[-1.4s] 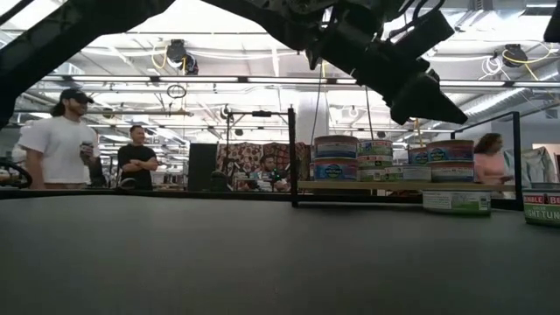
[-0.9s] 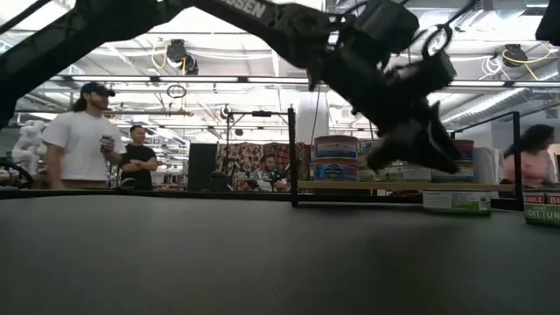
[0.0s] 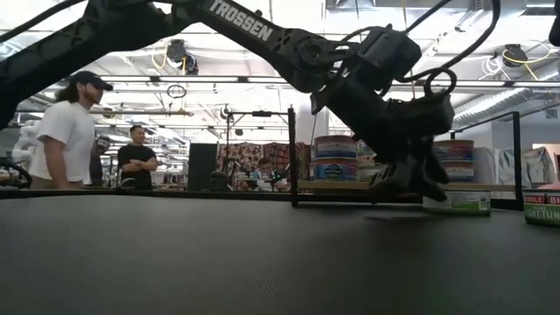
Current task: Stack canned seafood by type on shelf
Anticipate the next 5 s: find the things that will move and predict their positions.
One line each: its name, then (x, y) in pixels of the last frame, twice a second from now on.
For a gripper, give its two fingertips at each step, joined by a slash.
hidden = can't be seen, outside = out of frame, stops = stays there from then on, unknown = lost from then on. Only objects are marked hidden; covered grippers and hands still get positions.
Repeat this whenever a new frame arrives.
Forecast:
green-label tuna can: (457, 202) (457, 194) (457, 186) (454, 173) (438, 143) (426, 139) (415, 142) (407, 145) stops
robot's left gripper: (450, 182)/(445, 198) (442, 192)/(438, 203) (443, 195)/(443, 195) (454, 164)/(454, 164) (440, 128)/(440, 128) (406, 135)/(406, 135) (404, 134)/(404, 134) (404, 136)/(404, 136) (403, 147)/(403, 147) (411, 136)/(411, 136) (407, 142)/(407, 142)
robot's right gripper: (558, 40)/(558, 40) outside outside outside outside (521, 44)/(521, 44) (515, 51)/(515, 51) (514, 42)/(514, 42) stops

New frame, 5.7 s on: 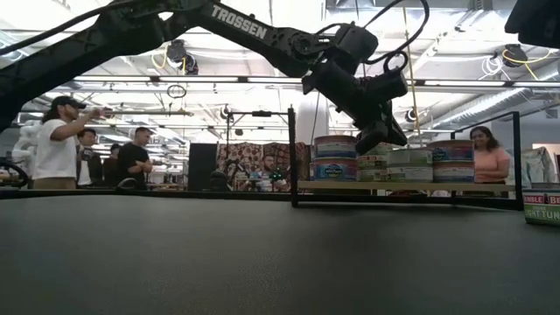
green-label tuna can: (409, 157) (409, 157) (409, 157) (409, 157) (409, 157) (409, 157) (409, 157) (404, 157) (395, 157) stops
green-label tuna can: (409, 174) (409, 174) (409, 174) (409, 174) (409, 174) (409, 174) (409, 174) (404, 174) (396, 174) stops
robot's left gripper: (407, 139)/(407, 142) (391, 66)/(392, 67) (295, 33)/(295, 32) (251, 31)/(252, 30) (249, 41)/(249, 40) stops
robot's right gripper: (511, 33)/(511, 33) (487, 12)/(487, 12) (438, 40)/(438, 40) (415, 94)/(415, 94) (421, 131)/(421, 131) (414, 147)/(414, 147) (418, 153)/(418, 153) (411, 153)/(411, 153) (399, 153)/(399, 153) (401, 153)/(401, 153) (395, 138)/(395, 138)

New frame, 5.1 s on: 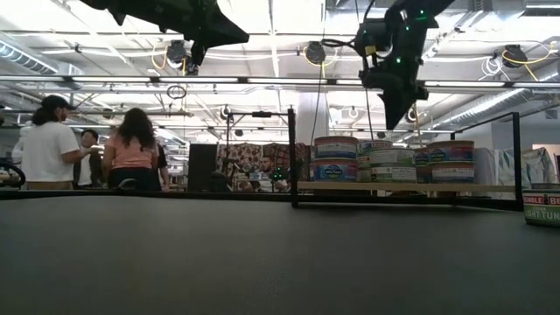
green-label tuna can: (555, 208) (555, 208) (555, 208) (555, 208) (535, 209) (472, 208) (411, 206) (386, 204) (374, 202) (373, 198) (372, 195)
robot's left gripper: (250, 40)/(250, 39) (251, 30)/(251, 29) (294, 13)/(294, 12) (370, 0)/outside (376, 58)/(375, 49) (382, 84)/(378, 82) (385, 126)/(375, 135) (370, 162)/(355, 174) (352, 188)/(335, 201) (345, 192)/(335, 200) (339, 195)/(338, 195)
robot's right gripper: (390, 131)/(390, 131) (405, 97)/(405, 97) (534, 100)/(534, 100) outside outside (558, 235)/(558, 235) (462, 217)/(462, 217) (432, 209)/(432, 209) (415, 203)/(415, 203) (427, 201)/(427, 201) (462, 164)/(462, 164)

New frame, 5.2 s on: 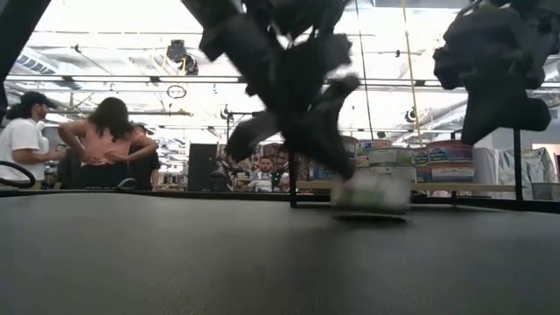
green-label tuna can: (371, 193) (402, 122) (402, 105) (397, 119) (393, 133) (391, 137) stops
robot's left gripper: (347, 179)/(347, 179) (386, 110)/(386, 110) (392, 96)/(392, 96) (397, 109)/(397, 109) (390, 125)/(390, 125) (388, 131)/(388, 131) (387, 126)/(387, 129) (387, 92)/(388, 95) (360, 28)/(362, 28) outside outside
robot's right gripper: (466, 144)/(466, 144) (477, 128)/(477, 128) (481, 121)/(481, 121) (483, 123)/(483, 123) (485, 124)/(485, 124) (485, 125)/(485, 125) (485, 125)/(485, 125) (476, 127)/(476, 127) (459, 110)/(459, 110) (414, 33)/(414, 33) outside

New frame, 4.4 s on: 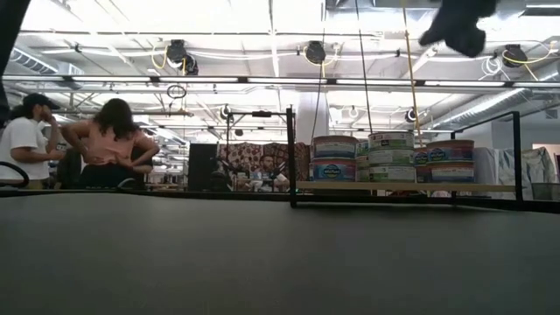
robot's left gripper: outside outside outside (164, 57)/(164, 53) (151, 73)/(151, 69) (156, 83)/(155, 78) (156, 93)/(155, 90) stops
robot's right gripper: (421, 48)/(421, 48) outside outside (420, 65)/(420, 65) (430, 100)/(430, 100) (440, 109)/(440, 109) (427, 99)/(427, 99) (427, 103)/(427, 103) stops

